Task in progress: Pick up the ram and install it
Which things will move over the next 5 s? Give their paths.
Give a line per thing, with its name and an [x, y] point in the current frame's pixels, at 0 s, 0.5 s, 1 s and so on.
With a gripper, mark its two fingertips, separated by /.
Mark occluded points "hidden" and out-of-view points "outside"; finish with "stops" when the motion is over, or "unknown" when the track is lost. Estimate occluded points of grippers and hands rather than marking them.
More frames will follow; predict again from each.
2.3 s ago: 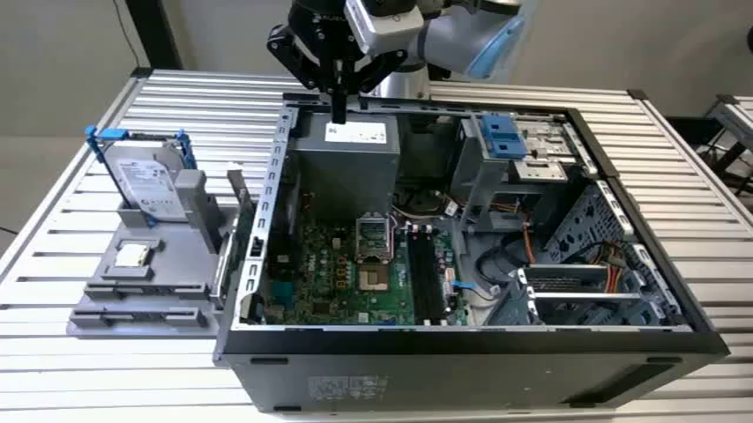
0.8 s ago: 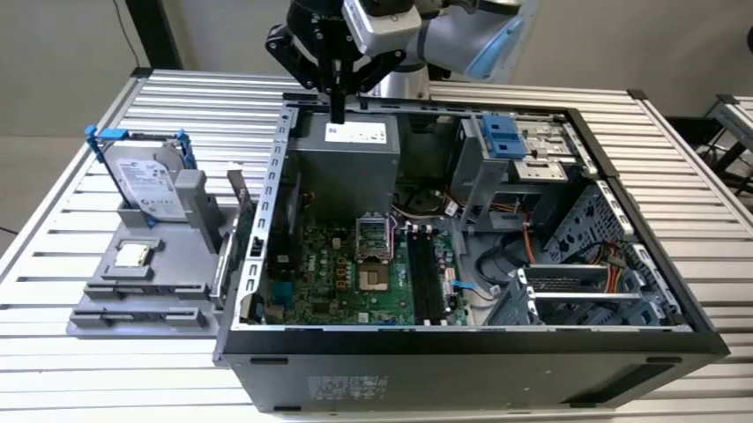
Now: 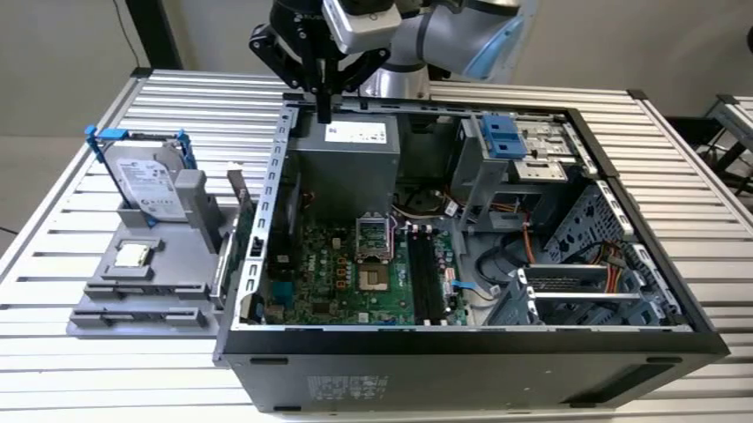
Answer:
gripper: [326, 119]/[326, 119] [317, 119]/[317, 119] [306, 119]/[306, 119] [296, 119]/[296, 119] [286, 119]/[286, 119] [276, 118]/[276, 118] [266, 118]/[266, 118] [256, 118]/[256, 118] [245, 118]/[245, 118] [234, 117]/[234, 117] [226, 117]/[226, 117]

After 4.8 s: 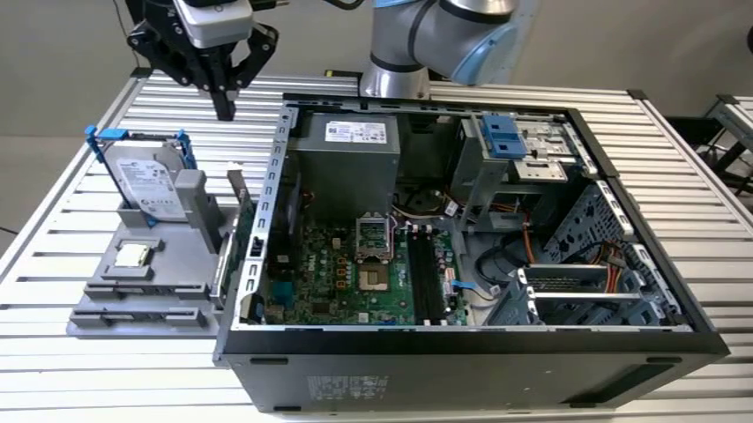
gripper: [229, 117]/[229, 117] [221, 117]/[221, 117] [210, 117]/[210, 117] [201, 117]/[201, 117] [190, 116]/[190, 116] [179, 116]/[179, 116] [168, 116]/[168, 116] [157, 116]/[157, 116] [146, 116]/[146, 116] [134, 115]/[134, 115] [123, 115]/[123, 115]

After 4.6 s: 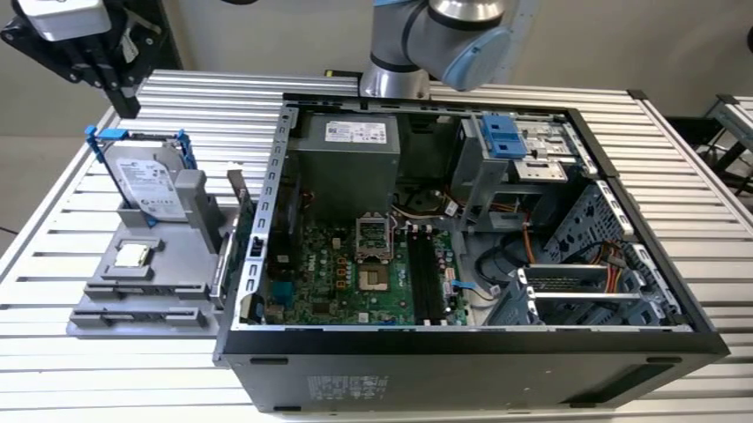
gripper: [132, 115]/[132, 115] [121, 115]/[121, 115] [111, 115]/[111, 115] [103, 115]/[103, 115] [102, 115]/[102, 115] [100, 118]/[100, 118] [95, 124]/[95, 124] [90, 131]/[90, 131] [85, 137]/[85, 137] [80, 143]/[80, 143] [75, 150]/[75, 150]

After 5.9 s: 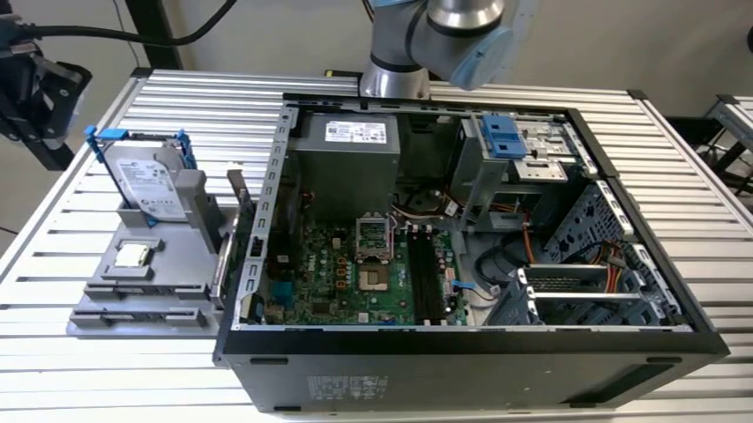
gripper: [65, 167]/[65, 167] [57, 178]/[57, 178] [52, 187]/[52, 187] stops

